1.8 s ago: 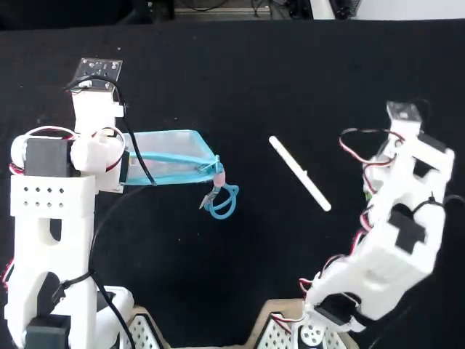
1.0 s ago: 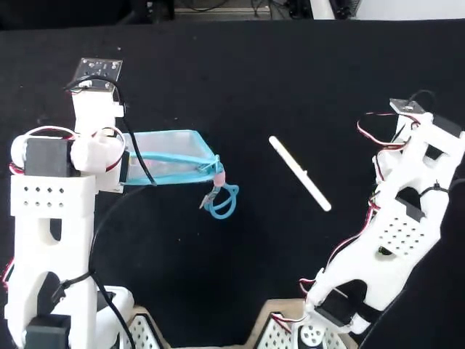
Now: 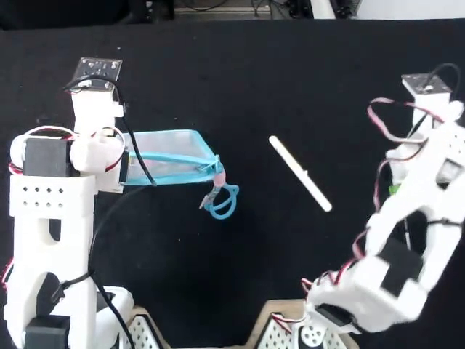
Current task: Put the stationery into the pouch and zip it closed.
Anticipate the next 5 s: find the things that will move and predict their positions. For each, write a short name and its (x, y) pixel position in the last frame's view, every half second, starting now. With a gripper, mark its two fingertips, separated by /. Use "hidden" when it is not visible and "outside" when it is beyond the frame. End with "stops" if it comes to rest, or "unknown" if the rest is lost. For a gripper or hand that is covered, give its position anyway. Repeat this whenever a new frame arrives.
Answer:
green-capped pen: (402, 221) (328, 201) (255, 180) (203, 172) (167, 168) (158, 166) (158, 166) (156, 164) stops
right gripper: (390, 190)/(400, 188) (320, 180)/(336, 172) (249, 169)/(272, 156) (196, 163)/(212, 151) (169, 172)/(180, 161) (165, 188)/(181, 166) (171, 187)/(187, 166) (164, 180)/(180, 162) (157, 172)/(173, 157) (151, 166)/(167, 154) (149, 163)/(163, 156)

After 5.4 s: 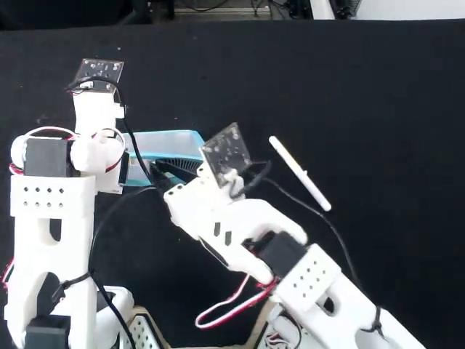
green-capped pen: (153, 164) (151, 164) (151, 164) (154, 163) (158, 161) (163, 160) stops
white pen: (300, 174) (300, 174) (300, 174) (300, 174) (300, 174) hidden hidden hidden (300, 174) (298, 174) (303, 164)
right gripper: (150, 163)/(156, 159) (148, 165)/(155, 158) (150, 167)/(157, 158) (164, 168)/(171, 162) (163, 162)/(178, 154) (192, 148)/(208, 138) (257, 148)/(285, 139) (275, 151)/(305, 143) (279, 154)/(303, 146) (280, 155)/(292, 150) (287, 140)/(296, 137)

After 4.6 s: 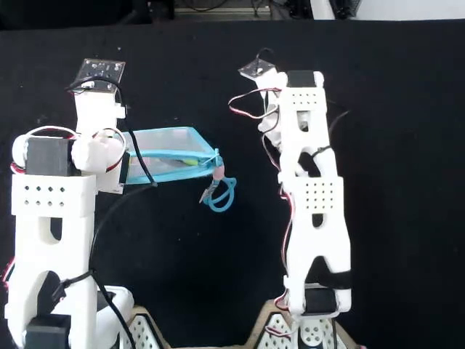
blue mesh zipper pouch: (166, 156) (166, 156) (166, 156) (166, 156) (166, 156) (166, 156) (166, 156) (166, 156) (166, 156) (153, 160) (142, 163)
green-capped pen: (164, 161) (164, 161) (164, 161) (164, 161) (164, 161) (164, 161) (164, 161) (164, 161) (164, 162) (150, 166) (138, 170)
white pen: (298, 174) (304, 161) (285, 171) (251, 174) (206, 172) (180, 173) (182, 164) (176, 160) (158, 161) (143, 165) (134, 168)
left gripper: (122, 156)/(126, 159) (122, 156)/(126, 159) (122, 156)/(126, 159) (122, 156)/(126, 159) (122, 157)/(126, 160) (122, 157)/(126, 160) (122, 157)/(126, 160) (122, 157)/(126, 160) (122, 157)/(126, 160) (107, 156)/(111, 159) (95, 155)/(99, 158)
right gripper: (280, 155)/(290, 151) (288, 137)/(298, 133) (268, 131)/(279, 126) (237, 135)/(249, 129) (200, 146)/(211, 137) (173, 156)/(184, 145) (177, 152)/(189, 139) (175, 161)/(189, 143) (164, 190)/(182, 161) (189, 188)/(217, 159) (204, 184)/(234, 159)

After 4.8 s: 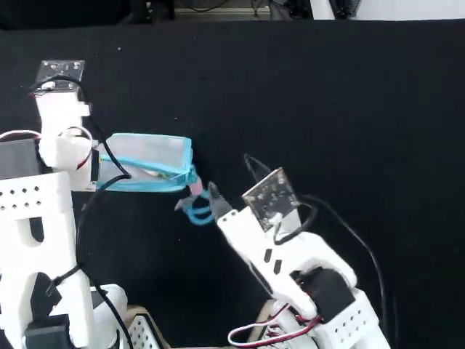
right gripper: (210, 182)/(245, 154) (195, 188)/(217, 166) (181, 195)/(190, 179) (182, 196)/(190, 182) (166, 214)/(172, 203) (155, 230)/(168, 214) (156, 230)/(182, 204) (151, 220)/(178, 198) (144, 213)/(171, 191) (138, 207)/(167, 185) (142, 203)/(169, 179)

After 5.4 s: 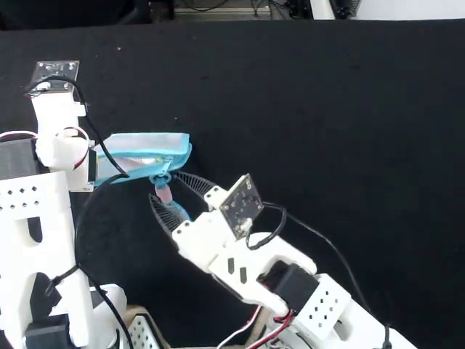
blue mesh zipper pouch: (139, 156) (139, 156) (139, 157) (139, 157) (140, 155) (146, 153) (144, 152) (143, 150) (149, 145) (156, 139) (163, 134)
green-capped pen: (135, 161) (135, 162) (135, 163) (135, 163) (136, 158) (141, 153) (139, 151) (138, 149) hidden hidden hidden
white pen: (133, 160) (133, 161) (133, 162) (133, 162) (133, 157) (138, 152) (136, 150) (135, 149) hidden hidden hidden
left gripper: (93, 156)/(97, 159) (93, 156)/(97, 159) (93, 156)/(97, 159) (93, 156)/(97, 159) (93, 154)/(98, 156) (97, 150)/(105, 154) (90, 161)/(119, 168) (83, 171)/(133, 183) (87, 157)/(135, 164) (93, 136)/(134, 138) (97, 123)/(133, 121)
right gripper: (150, 194)/(174, 173) (147, 195)/(172, 176) (145, 197)/(169, 178) (145, 193)/(168, 178) (155, 173)/(172, 165) (159, 162)/(174, 150) (164, 158)/(179, 146) (170, 154)/(184, 141) (165, 156)/(179, 143) (158, 161)/(172, 146) (152, 164)/(166, 148)

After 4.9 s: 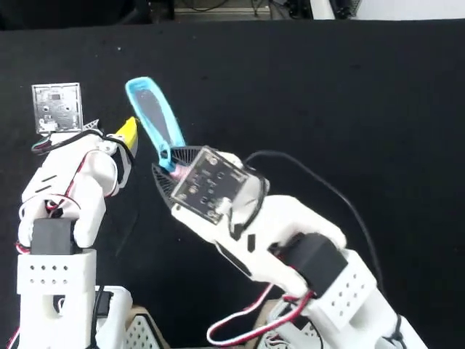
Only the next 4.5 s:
blue mesh zipper pouch: (163, 135) (162, 134) (162, 134) (163, 134) (166, 138) (168, 141) (171, 145) (170, 147) (170, 150) (170, 153)
left gripper: (98, 120)/(134, 117) (96, 143)/(136, 144) (117, 189)/(157, 198) (141, 187)/(182, 206) (139, 186)/(183, 208) (138, 185)/(183, 209) (137, 184)/(181, 209) (141, 182)/(173, 201) (145, 181)/(166, 193) (147, 180)/(159, 186)
right gripper: (153, 164)/(166, 148) (150, 162)/(163, 148) (150, 162)/(163, 148) (150, 163)/(164, 148) (151, 163)/(164, 148) (151, 163)/(164, 148) (153, 160)/(166, 146) (160, 148)/(174, 135) (167, 136)/(183, 124) (173, 126)/(190, 116)

